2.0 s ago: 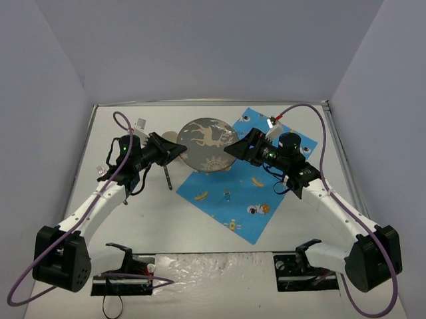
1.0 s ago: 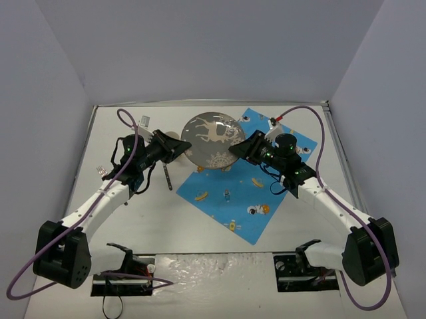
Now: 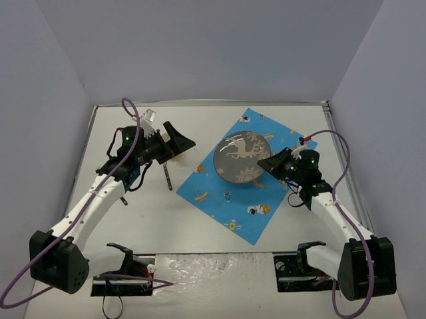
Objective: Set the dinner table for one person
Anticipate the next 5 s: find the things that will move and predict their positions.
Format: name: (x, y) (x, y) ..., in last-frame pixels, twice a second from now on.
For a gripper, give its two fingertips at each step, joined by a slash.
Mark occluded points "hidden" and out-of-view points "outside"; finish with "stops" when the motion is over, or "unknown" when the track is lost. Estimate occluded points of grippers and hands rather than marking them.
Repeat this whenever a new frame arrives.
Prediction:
grey reindeer plate: (242, 157) (249, 158) (249, 163) stops
left gripper: (167, 122)/(195, 144) (134, 125)/(150, 148) (128, 145)/(140, 172) (127, 147)/(139, 174) (127, 147)/(139, 174) (130, 146)/(141, 174) (136, 145)/(146, 173) (156, 115)/(160, 142) (169, 111)/(168, 135) (173, 118)/(170, 137) (170, 135)/(168, 139)
right gripper: (257, 162)/(259, 162) (264, 164)/(265, 164) (263, 168)/(265, 168) (261, 169)/(263, 169) (261, 167)/(267, 169) (266, 167)/(280, 159) (278, 160)/(294, 138) (265, 168)/(277, 141) (259, 173)/(270, 145) (257, 174)/(266, 146) (256, 175)/(264, 147)

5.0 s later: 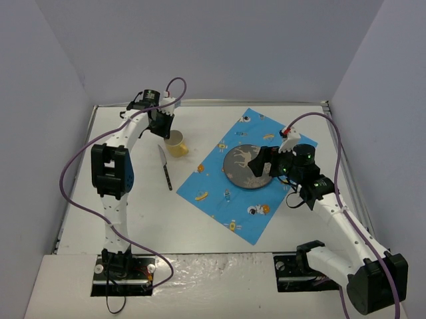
yellow mug: (176, 144) (180, 144) (191, 150) (192, 151) (195, 152) (213, 150) (242, 120) (257, 107) stops
left gripper: (170, 135)/(168, 139) (173, 137)/(170, 140) (183, 142)/(181, 146) (186, 144)/(184, 147) (185, 137)/(183, 147) (175, 114)/(174, 146) (150, 130)/(154, 160) (138, 136)/(145, 165) stops
right gripper: (256, 175)/(264, 147) (234, 175)/(233, 147) (216, 171)/(207, 148) (209, 169)/(201, 150) (206, 162)/(203, 156) (222, 158)/(220, 152) (249, 129)/(249, 124) (263, 116)/(263, 111) (260, 115)/(260, 111) (260, 118)/(260, 113) (261, 118)/(261, 110)

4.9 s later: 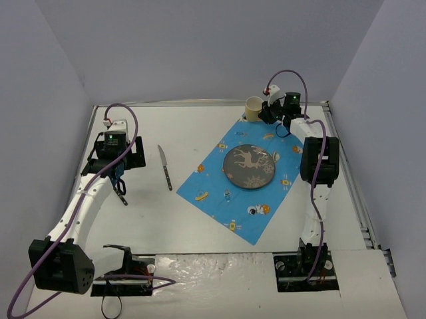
black-handled knife: (165, 167) (165, 167) (165, 167) (165, 167) hidden (165, 167) hidden (194, 147) (239, 145) (274, 143) (276, 140)
left gripper: (139, 137)/(144, 165) (139, 137)/(144, 165) (137, 139)/(145, 167) (130, 142)/(141, 171) (128, 150)/(138, 179) stops
right gripper: (260, 118)/(261, 112) (263, 119)/(262, 103) (258, 127)/(257, 103) (208, 166)/(205, 140) (161, 178)/(186, 161) (160, 185)/(177, 169) (168, 175)/(171, 174) (201, 155)/(204, 153) (244, 151)/(247, 149) (278, 147)/(280, 145) (279, 144)/(281, 142)

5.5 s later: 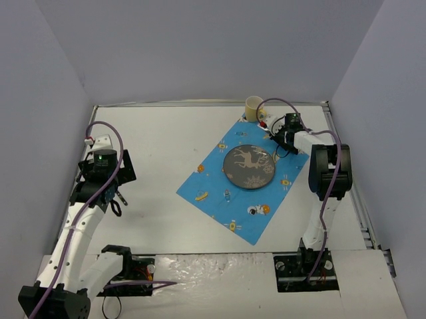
black-handled fork: (113, 185) (113, 185) (113, 185) (113, 185) (113, 185) (113, 185) (113, 185) (113, 186) (123, 188) (174, 191) (212, 197)
left gripper: (126, 150)/(136, 179) (126, 150)/(136, 178) (126, 150)/(136, 178) (126, 150)/(136, 178) (126, 150)/(136, 178) (119, 161)/(131, 184) (119, 171)/(113, 190) (118, 178)/(105, 190) (125, 186)/(121, 189) (176, 188)/(172, 191) (214, 194)/(210, 198)
right gripper: (280, 142)/(282, 140) (279, 141)/(282, 138) (276, 143)/(284, 136) (276, 143)/(285, 136) (272, 134)/(269, 110) (264, 168)/(276, 140) (263, 179)/(275, 151) (262, 186)/(274, 158) (262, 186)/(275, 158) (267, 184)/(281, 155) (276, 189)/(293, 161)

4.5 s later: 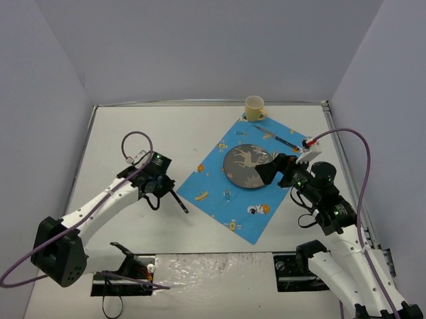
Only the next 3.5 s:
black-handled fork: (171, 191) (211, 197) (221, 198) stops
left gripper: (174, 187)/(170, 191) (213, 194)/(209, 198) (223, 197)/(220, 200) (226, 201)/(222, 204) (231, 196)/(218, 210) (235, 182)/(208, 202) (159, 142)/(173, 171) (132, 156)/(144, 185)
right gripper: (266, 183)/(280, 155) (276, 189)/(293, 160) (278, 192)/(296, 164) (279, 195)/(297, 165) (280, 195)/(297, 167) (290, 194)/(288, 171) (313, 188)/(318, 164) (320, 193)/(329, 169)

